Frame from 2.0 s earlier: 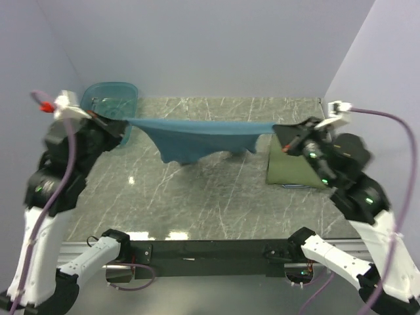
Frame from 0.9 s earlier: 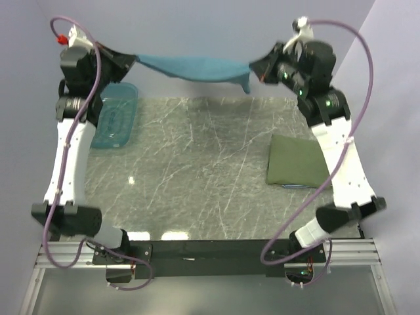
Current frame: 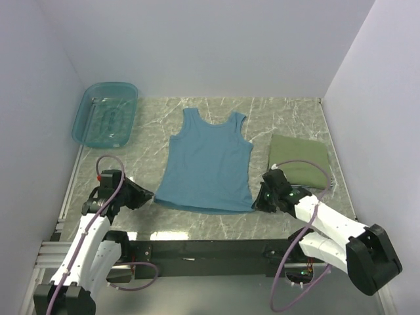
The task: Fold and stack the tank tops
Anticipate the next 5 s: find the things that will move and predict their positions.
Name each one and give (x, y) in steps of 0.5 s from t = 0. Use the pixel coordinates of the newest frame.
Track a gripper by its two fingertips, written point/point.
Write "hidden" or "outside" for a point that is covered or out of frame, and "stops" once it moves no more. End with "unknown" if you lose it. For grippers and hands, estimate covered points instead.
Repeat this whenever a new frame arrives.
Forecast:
blue tank top: (207, 167) (207, 167) (207, 167) (207, 167) (207, 167) (207, 169) (207, 177) (207, 177) (206, 177) (203, 177) (200, 177)
robot's left gripper: (150, 196)/(152, 194) (145, 182)/(152, 174) (129, 128)/(136, 122) (129, 129)/(136, 123) (130, 133)/(137, 127) (133, 136)/(140, 130) (145, 156)/(151, 151) (157, 165)/(163, 161) (162, 156)/(162, 156) (148, 153)/(148, 153) (157, 145)/(157, 145)
robot's right gripper: (253, 207)/(253, 207) (248, 204)/(255, 207) (163, 196)/(169, 196) (153, 202)/(159, 201) (155, 202)/(162, 201) (156, 206)/(156, 206) (172, 226)/(172, 226) (173, 226)/(173, 226) (161, 222)/(161, 222) (150, 223)/(150, 223) (164, 214)/(164, 214)

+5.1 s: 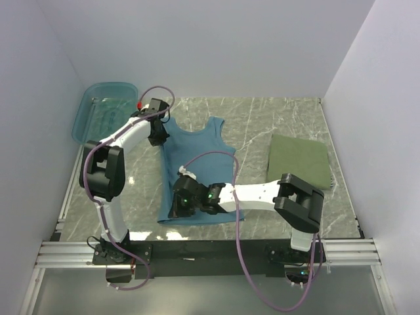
robot's left gripper: (161, 144)/(161, 144) (178, 145)/(178, 145) (183, 146)/(183, 146) (185, 148)/(186, 148) (187, 148)/(194, 145) (182, 144)/(187, 141) (181, 157)/(183, 155) (180, 146)/(185, 145) (184, 138)/(189, 136) (161, 195)/(163, 193) (145, 188)/(147, 186)
robot's right gripper: (169, 216)/(169, 216) (185, 219)/(185, 219) (192, 222)/(192, 222) (196, 222)/(196, 222) (204, 213)/(212, 215) (241, 183)/(250, 187) (240, 207)/(246, 209) (207, 225)/(215, 225) (235, 178)/(244, 182) (229, 166)/(237, 169) (229, 164)/(234, 166)

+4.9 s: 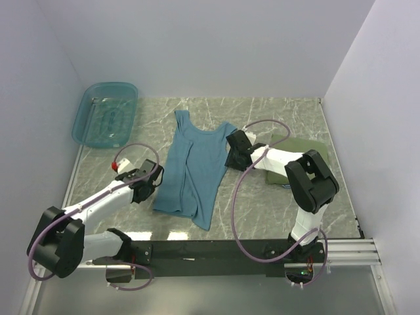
blue tank top: (195, 171) (197, 170) (200, 170) (200, 169) (200, 169) (200, 171) (202, 174) (204, 176) (201, 177) (198, 177) (197, 177)
robot's left gripper: (144, 192)/(146, 190) (162, 178)/(165, 177) (195, 200)/(203, 200) (223, 209)/(232, 210) (226, 215)/(230, 216) (224, 219)/(224, 219) (227, 222)/(227, 222) (230, 223)/(230, 223) (220, 223)/(220, 223) (204, 221)/(204, 221) (194, 222)/(194, 222)
robot's right gripper: (229, 165)/(234, 167) (235, 160)/(235, 160) (239, 155)/(242, 156) (249, 142)/(254, 145) (250, 148)/(255, 151) (239, 158)/(244, 161) (238, 157)/(243, 159) (243, 159)/(243, 159) (232, 153)/(232, 153) (215, 151)/(215, 151) (206, 150)/(206, 150)

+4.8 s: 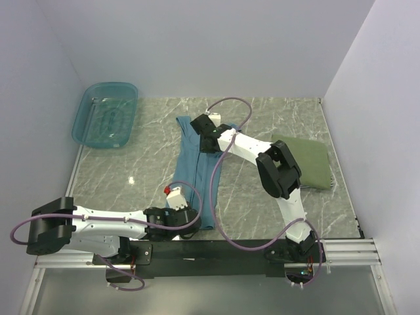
robot's left gripper: (198, 222)/(198, 222) (192, 222)/(192, 222) (191, 224)/(191, 224) (189, 223)/(193, 222) (195, 212)/(200, 211) (215, 195)/(217, 195) (214, 196)/(215, 196) (212, 202)/(213, 202) (211, 205)/(212, 205) (209, 209)/(210, 209) (208, 210)/(209, 210)
robot's right gripper: (208, 150)/(208, 150) (205, 150)/(205, 150) (204, 151)/(204, 151) (198, 150)/(205, 149) (212, 133)/(220, 134) (238, 138)/(244, 140) (237, 138)/(243, 140) (239, 128)/(239, 128) (234, 118)/(238, 119) (240, 139)/(246, 141) (239, 138)/(246, 140)

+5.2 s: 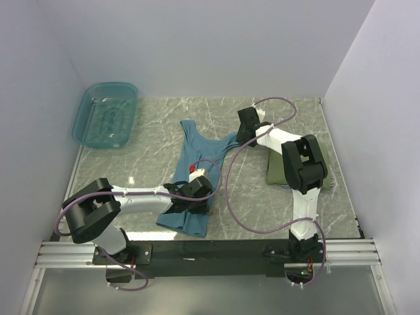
robot's left gripper: (208, 210)/(209, 210) (208, 211)/(209, 211) (209, 213)/(210, 213) (209, 215)/(210, 215) (208, 216)/(209, 216) (221, 181)/(224, 181) (232, 150)/(232, 150) (237, 144)/(238, 144) stops
robot's right gripper: (240, 141)/(247, 143) (241, 139)/(243, 140) (247, 133)/(247, 133) (241, 130)/(241, 130) (238, 137)/(245, 138) (250, 124)/(259, 128) (253, 143)/(258, 147) (250, 143)/(253, 146) (248, 139)/(249, 140) (242, 134)/(244, 135) (239, 135)/(240, 136)

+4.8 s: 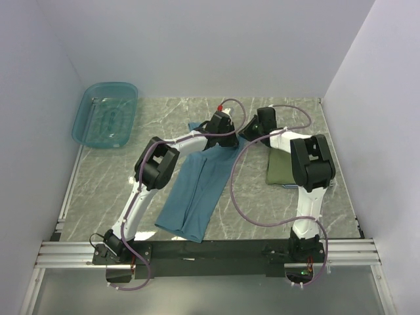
blue tank top: (199, 185) (199, 185) (199, 185) (199, 185) (199, 185) (199, 185) (199, 185) (199, 184) (199, 181) (199, 179) (200, 173)
robot's left gripper: (237, 144)/(238, 144) (226, 139)/(228, 139) (193, 127)/(197, 124) (176, 126)/(177, 125) (186, 128)/(188, 127) (193, 127)/(195, 126) (200, 129)/(201, 128) (201, 129)/(203, 128) (201, 126)/(203, 125) (201, 125)/(203, 124) (201, 122)/(204, 121)
robot's right gripper: (239, 133)/(240, 134) (242, 134)/(243, 135) (242, 126)/(244, 127) (225, 115)/(226, 116) (201, 128)/(201, 128) (198, 125)/(198, 125) (203, 117)/(203, 117) (213, 119)/(213, 119) (241, 119)/(242, 120) (245, 140)/(246, 140) (240, 127)/(241, 128)

